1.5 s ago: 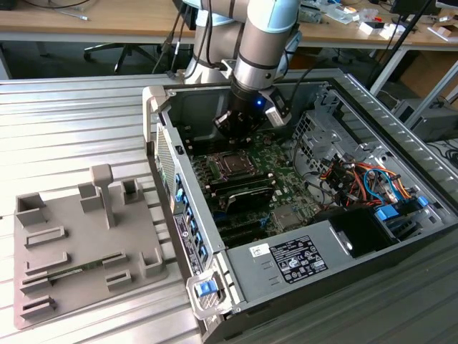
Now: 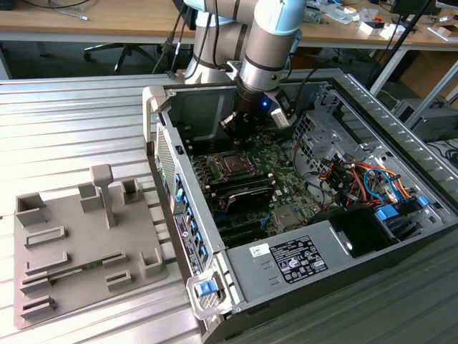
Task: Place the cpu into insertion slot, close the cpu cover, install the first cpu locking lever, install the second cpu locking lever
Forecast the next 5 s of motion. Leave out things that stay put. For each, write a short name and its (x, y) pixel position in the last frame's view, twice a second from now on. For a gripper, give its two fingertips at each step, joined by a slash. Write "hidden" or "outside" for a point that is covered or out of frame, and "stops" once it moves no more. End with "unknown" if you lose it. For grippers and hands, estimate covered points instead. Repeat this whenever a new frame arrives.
gripper: (241, 146)/(240, 146) (240, 145)/(240, 145) (240, 143)/(240, 143) (241, 139)/(241, 139) (243, 135)/(242, 135) (244, 132)/(244, 132) (245, 134)/(245, 134) (250, 138)/(249, 138) (255, 144)/(254, 144) stops

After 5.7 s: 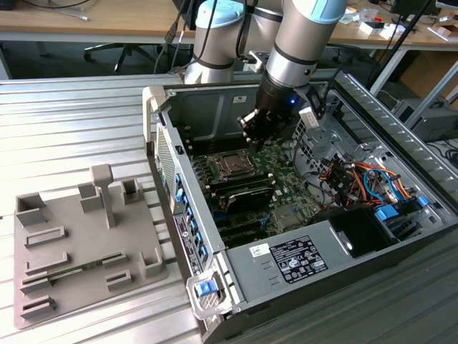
gripper: (258, 145)/(257, 145) (258, 147)/(258, 147) (259, 149)/(258, 149) (259, 150)/(259, 150) (260, 152)/(260, 152) (261, 153)/(260, 153) (261, 155)/(261, 155) (261, 156)/(261, 156) (261, 158)/(260, 158) stops

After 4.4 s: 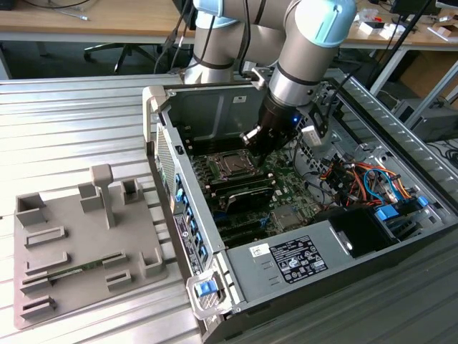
metal cpu locking lever: (258, 166) (257, 166) (257, 166) (256, 166) (256, 166) (254, 166) (252, 166) (249, 167) (247, 169) (244, 170) (242, 172)
gripper: (260, 159)/(260, 159) (260, 161)/(260, 161) (260, 163)/(260, 163) (259, 164)/(259, 164) (258, 165)/(258, 165) (256, 166)/(256, 166) (254, 167)/(254, 167) (248, 168)/(248, 168) (244, 170)/(244, 170) (241, 171)/(241, 171) (236, 172)/(236, 172)

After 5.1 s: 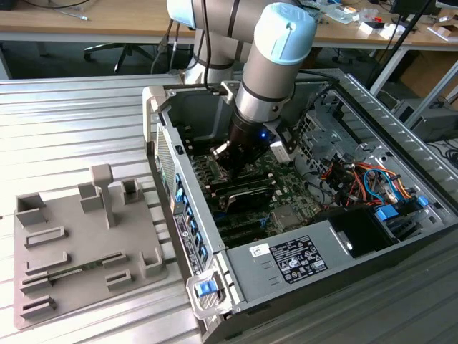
gripper: (235, 173)/(235, 173) (231, 174)/(230, 174) (230, 175)/(230, 175) (223, 175)/(223, 175) (221, 174)/(221, 174) (221, 174)/(221, 174) (221, 175)/(221, 175) (222, 174)/(222, 174) (228, 172)/(228, 172) (230, 169)/(230, 170) (235, 167)/(235, 167)

